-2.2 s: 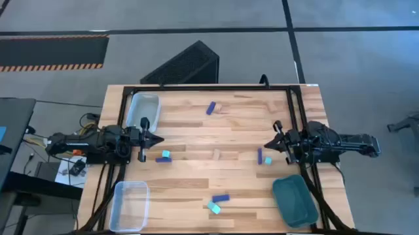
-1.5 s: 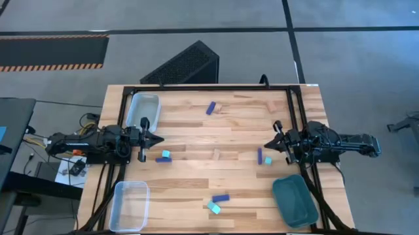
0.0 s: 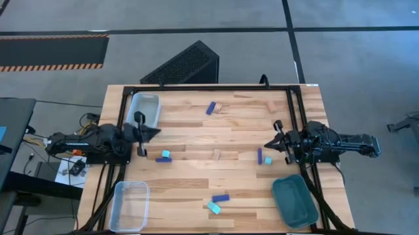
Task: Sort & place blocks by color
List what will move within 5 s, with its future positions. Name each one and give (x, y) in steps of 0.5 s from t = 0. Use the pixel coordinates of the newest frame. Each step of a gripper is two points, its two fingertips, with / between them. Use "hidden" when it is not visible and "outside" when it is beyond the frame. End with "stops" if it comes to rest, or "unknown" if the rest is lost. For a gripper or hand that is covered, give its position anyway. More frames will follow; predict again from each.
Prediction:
robot's left gripper: (161, 129)/(161, 129) (158, 117)/(158, 117) (169, 120)/(169, 120) (181, 117)/(184, 121) (184, 130)/(186, 136) (160, 157)/(162, 164) (160, 156)/(161, 163) (158, 157)/(159, 162) (158, 159)/(159, 162) (157, 153)/(157, 155) (147, 116)/(149, 117)
robot's right gripper: (264, 147)/(264, 145) (265, 139)/(265, 137) (270, 114)/(269, 113) (248, 115)/(248, 114) (239, 124)/(241, 123) (229, 134)/(232, 131) (222, 133)/(226, 127) stops

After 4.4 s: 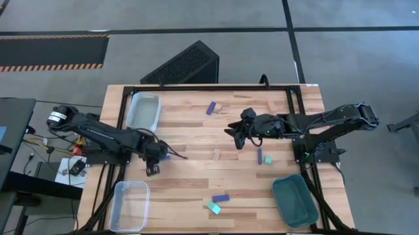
purple rectangular block: (162, 157) hidden hidden hidden hidden (141, 114) stops
robot's left gripper: (157, 159)/(157, 161) (151, 121)/(152, 123) (143, 109)/(145, 110) (147, 110)/(153, 113) (188, 106)/(193, 108) (203, 115)/(207, 118) (206, 108)/(210, 111) (206, 108)/(210, 111) (208, 109)/(212, 112) (205, 107)/(210, 111) (204, 108)/(206, 109)
robot's right gripper: (224, 131)/(228, 126) (224, 130)/(228, 125) (225, 133)/(228, 129) (234, 134)/(238, 130) (255, 131)/(261, 127) (253, 126)/(261, 122) (247, 123)/(255, 120) (247, 123)/(255, 121) (247, 125)/(255, 123) (247, 126)/(255, 123) (247, 131)/(254, 127)

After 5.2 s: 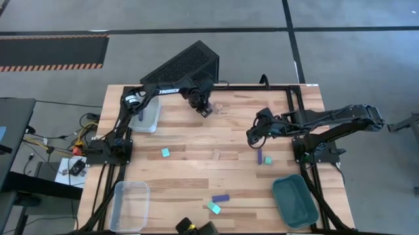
purple rectangular block: (208, 107) hidden (179, 104) hidden hidden (145, 121) stops
purple rectangular block: (260, 156) (260, 156) (260, 156) (260, 156) (260, 156) (260, 156) (260, 156) (238, 136) (212, 114) (195, 111) (200, 105)
robot's left gripper: (199, 109)/(200, 111) (197, 111)/(199, 114) (170, 107)/(172, 109) (143, 115)/(147, 117) (152, 112)/(159, 115) (179, 106)/(184, 112) (178, 107)/(184, 113) (182, 112)/(187, 117) (197, 112)/(199, 116) (197, 111)/(199, 116) (197, 114)/(196, 120)
robot's right gripper: (247, 131)/(254, 128) (247, 125)/(255, 122) (247, 124)/(255, 120) (238, 115)/(245, 112) (251, 133)/(259, 129) (255, 152)/(264, 148) (256, 156)/(264, 153) (233, 140)/(234, 140) (209, 106)/(210, 106) (192, 107)/(192, 106) (196, 102)/(197, 101)

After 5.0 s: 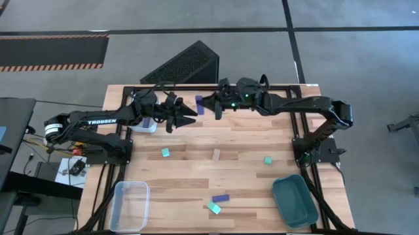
purple rectangular block: (200, 105) (199, 106) (198, 107) (198, 108) hidden hidden hidden (153, 117) stops
robot's left gripper: (197, 114)/(196, 120) (197, 108)/(197, 114) (201, 108)/(200, 112) (200, 109)/(200, 110) (148, 107)/(150, 107) (142, 117)/(147, 117) (155, 106)/(159, 107) (173, 122)/(175, 123) (192, 142)/(194, 145) (190, 166)/(190, 170) (182, 168)/(183, 179)
robot's right gripper: (196, 102)/(197, 101) (195, 105)/(195, 104) (194, 105)/(195, 104) (195, 106)/(196, 103) (206, 101)/(210, 97) (205, 108)/(207, 104) (236, 123)/(240, 118) (235, 146)/(238, 141) (229, 177)/(230, 171) (228, 201)/(229, 192) (223, 205)/(224, 194)

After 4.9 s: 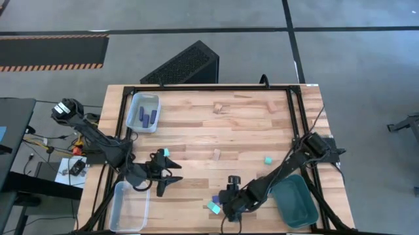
purple rectangular block: (221, 198) (216, 180) (211, 163) (206, 152) (202, 152) (200, 150) (198, 146) (195, 142) hidden hidden (144, 108)
robot's left gripper: (182, 168)/(183, 178) (181, 166)/(183, 177) (186, 157)/(191, 161) (194, 146)/(198, 146) (194, 150)/(197, 149) (196, 150)/(197, 149) (195, 152)/(196, 152) (195, 145)/(195, 145) (165, 120)/(165, 120) (152, 116)/(153, 116) (145, 106)/(146, 106)
robot's right gripper: (225, 206)/(225, 194) (222, 199)/(223, 192) (212, 170)/(213, 166) (203, 156)/(204, 153) (202, 154)/(203, 150) (201, 155)/(202, 151) (201, 154)/(202, 150) (204, 154)/(206, 147) (216, 159)/(221, 148) (222, 169)/(226, 160) (223, 159)/(227, 150)

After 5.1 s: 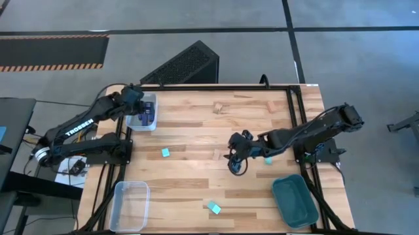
natural wooden block: (271, 106) (271, 106) (271, 106) (271, 106) (271, 106) (271, 106) (271, 106) (271, 106) hidden (221, 123) hidden
robot's left gripper: (141, 106)/(142, 106) (140, 113)/(145, 114) (151, 94)/(160, 94) (186, 98)/(192, 102) (178, 93)/(183, 97) (188, 117)/(192, 123) (195, 115)/(200, 121) (195, 113)/(200, 118) (194, 112)/(199, 117) (200, 112)/(205, 115) (211, 117)/(215, 121)
robot's right gripper: (224, 157)/(228, 148) (244, 139)/(248, 129) (258, 129)/(265, 124) (249, 134)/(255, 129) (237, 133)/(242, 130) (257, 110)/(263, 108) (268, 107)/(277, 104) (269, 112)/(278, 108) (253, 111)/(257, 109) (226, 126)/(228, 122) (212, 127)/(213, 122)

